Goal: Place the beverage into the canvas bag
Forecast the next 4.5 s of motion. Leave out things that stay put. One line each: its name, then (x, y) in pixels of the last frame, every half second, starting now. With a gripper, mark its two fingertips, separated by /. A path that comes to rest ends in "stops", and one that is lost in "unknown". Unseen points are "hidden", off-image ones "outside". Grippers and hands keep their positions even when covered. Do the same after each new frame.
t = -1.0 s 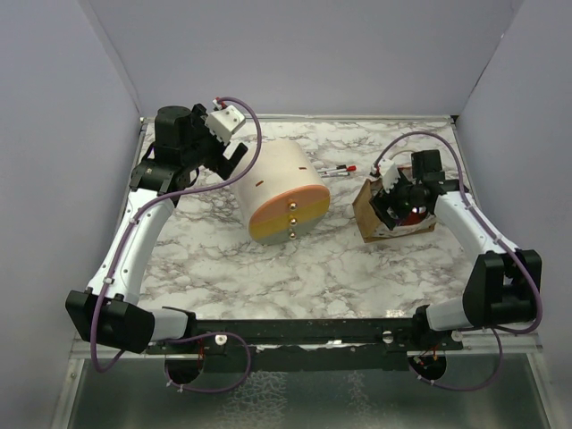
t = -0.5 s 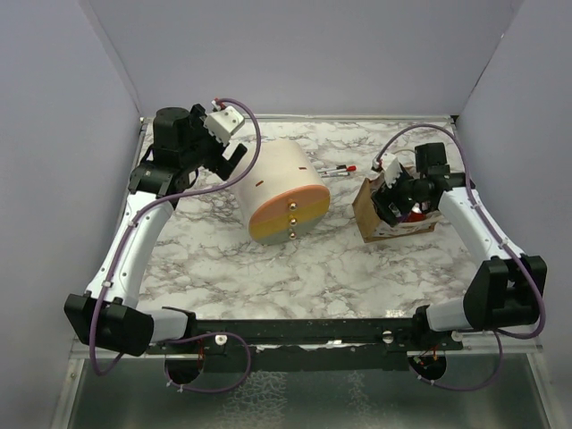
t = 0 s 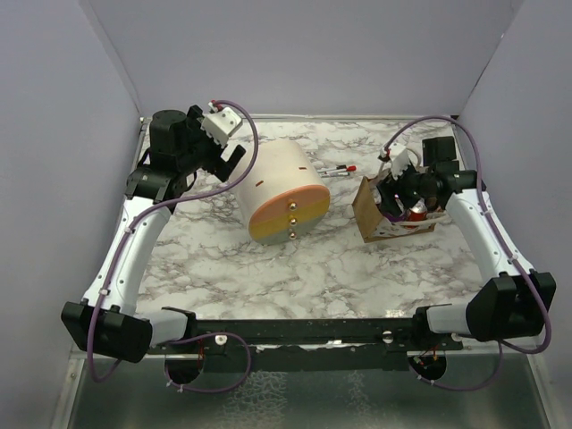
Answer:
robot's left gripper: (211, 132)/(238, 157) (207, 135)/(236, 160) (198, 137)/(228, 159) (169, 144)/(206, 156) (164, 147)/(201, 160) (168, 147)/(204, 158) (159, 145)/(198, 155) (168, 155)/(205, 163) (154, 159)/(193, 169) (153, 165)/(193, 175)
robot's right gripper: (381, 207)/(396, 192) (396, 213)/(409, 202) (394, 215)/(408, 204) (395, 190)/(416, 178) (395, 179)/(425, 165) (399, 165)/(433, 155) (410, 178)/(448, 165) (411, 179)/(449, 165) (415, 189)/(454, 172) (417, 195)/(457, 179)

